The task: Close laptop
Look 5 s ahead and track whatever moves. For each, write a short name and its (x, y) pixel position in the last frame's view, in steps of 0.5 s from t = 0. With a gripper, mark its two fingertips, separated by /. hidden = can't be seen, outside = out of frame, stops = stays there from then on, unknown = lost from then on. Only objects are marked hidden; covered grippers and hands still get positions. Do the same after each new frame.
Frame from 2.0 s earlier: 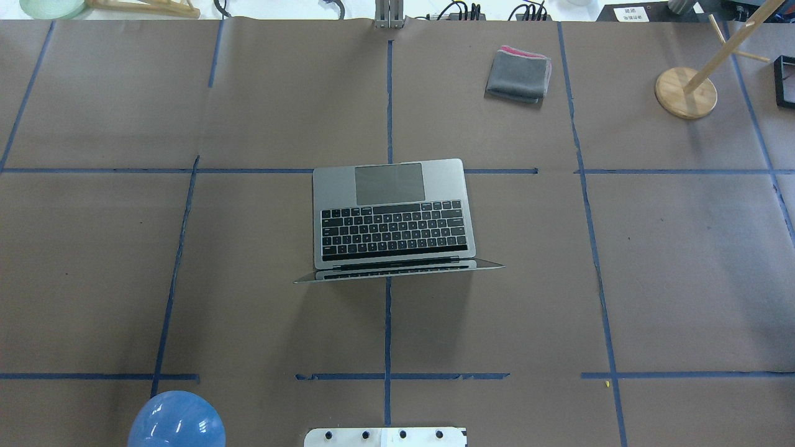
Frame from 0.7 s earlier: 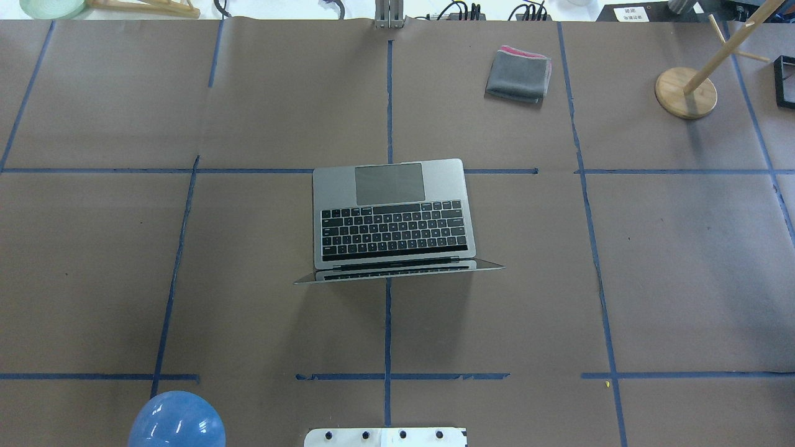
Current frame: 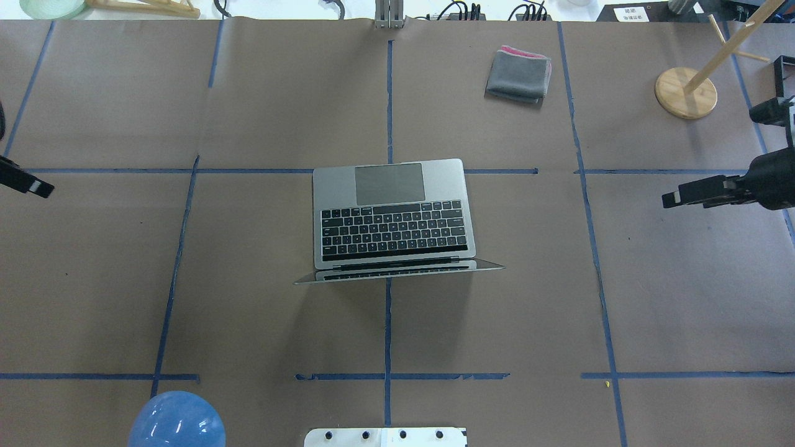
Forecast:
robot's left gripper: (13, 170)/(45, 189) (103, 222)/(133, 236) (187, 273)/(211, 280) (233, 297)/(233, 297) (280, 310)/(280, 310) (300, 296)/(301, 296) (304, 290)/(304, 290) (305, 290)/(305, 290) (305, 283)/(305, 283) (311, 256)/(311, 256) (314, 217)/(314, 217)
robot's right gripper: (666, 201)/(703, 200) (594, 243)/(631, 244) (549, 295)/(575, 294) (530, 327)/(532, 327) (495, 320)/(495, 320) (480, 308)/(480, 308) (484, 291)/(484, 291) (480, 263)/(480, 263) (477, 233)/(477, 233) (474, 212)/(474, 212) (476, 194)/(476, 194)

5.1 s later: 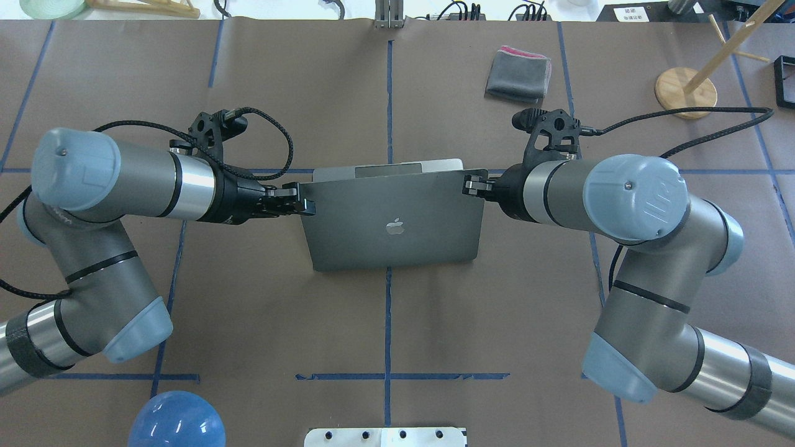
robot's left gripper: (313, 210)/(313, 210) (309, 180)/(309, 180) (315, 165)/(315, 165) (316, 169)/(316, 169) (303, 169)/(310, 167) (230, 160)/(268, 157) (93, 139)/(139, 151) outside outside outside outside
robot's right gripper: (474, 191)/(474, 191) (472, 174)/(472, 174) (466, 162)/(466, 162) (458, 159)/(458, 159) (471, 152)/(471, 152) (519, 134)/(539, 136) (647, 116)/(692, 114) outside outside outside outside

